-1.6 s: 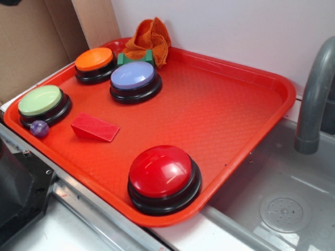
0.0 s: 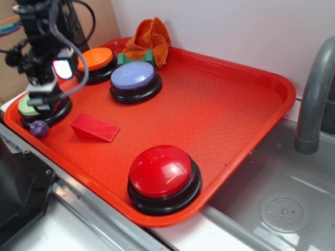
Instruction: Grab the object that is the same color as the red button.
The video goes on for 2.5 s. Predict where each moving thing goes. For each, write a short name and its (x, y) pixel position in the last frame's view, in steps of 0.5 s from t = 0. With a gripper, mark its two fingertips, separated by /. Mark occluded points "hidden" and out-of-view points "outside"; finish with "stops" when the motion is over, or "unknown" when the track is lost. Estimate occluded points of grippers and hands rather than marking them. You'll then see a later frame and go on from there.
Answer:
red wedge block: (94, 128) (95, 128) (96, 128) (100, 117) (105, 98) (109, 84)
robot's right gripper: (72, 77)/(59, 104) (95, 98)/(79, 125) (101, 115)/(85, 138) (99, 121)/(88, 136) (96, 114)/(91, 129) (85, 84)/(94, 94)

